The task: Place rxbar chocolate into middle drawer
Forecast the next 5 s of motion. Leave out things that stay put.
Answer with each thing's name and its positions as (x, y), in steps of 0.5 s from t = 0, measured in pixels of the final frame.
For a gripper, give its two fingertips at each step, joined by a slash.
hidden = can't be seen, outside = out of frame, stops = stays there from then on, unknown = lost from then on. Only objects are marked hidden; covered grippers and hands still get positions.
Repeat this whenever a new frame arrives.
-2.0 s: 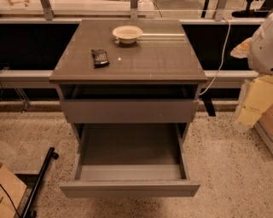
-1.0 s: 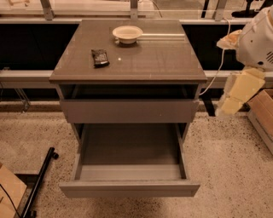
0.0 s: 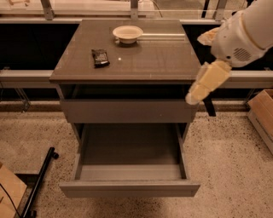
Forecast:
robot gripper with yellow fingers: (190, 101)/(199, 40) (158, 90)/(174, 35) (134, 79)/(149, 32) (131, 78)/(147, 31) (121, 76)/(137, 30) (109, 72)/(126, 30) (103, 69)/(119, 32) (98, 68)/(117, 34) (89, 68)/(113, 37) (87, 67)/(107, 42) (87, 62)/(97, 50)

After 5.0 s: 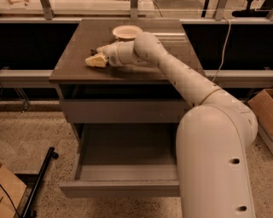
robot gripper with yellow fingers: (87, 62)/(97, 50) (89, 58)/(94, 51) (90, 57)/(93, 52) (94, 51)/(96, 47) (101, 48)/(103, 44) (106, 48)/(108, 44) (105, 50)/(107, 46) (96, 57)/(106, 45) (88, 69)/(116, 41) (91, 72)/(118, 46) (91, 74)/(115, 52)

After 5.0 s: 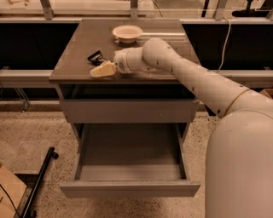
black rxbar chocolate bar: (102, 61) (102, 62) (102, 61) (103, 59) (108, 54) (116, 56) (134, 72) (149, 89) (148, 93) (145, 102) (146, 119)
robot gripper with yellow fingers: (91, 74)/(115, 52) (92, 71)/(108, 56) (95, 67)/(106, 57) (100, 63)/(107, 54) (105, 60)/(112, 49) (114, 62)/(120, 50) (133, 77)/(136, 64) (149, 94)/(151, 82) (148, 97)/(150, 85) (146, 106)/(148, 95) (146, 123)/(150, 113)

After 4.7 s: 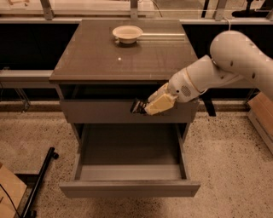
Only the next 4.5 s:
black rxbar chocolate bar: (146, 106) (147, 126) (146, 135) (143, 141) (135, 150) (133, 152) (132, 154) stops
robot gripper with yellow fingers: (146, 111)/(149, 100) (146, 130)/(150, 119) (145, 139)/(150, 128) (142, 145)/(147, 134) (134, 155)/(139, 144) (133, 156)/(138, 147) (131, 158)/(136, 149) (130, 159)/(134, 151) stops

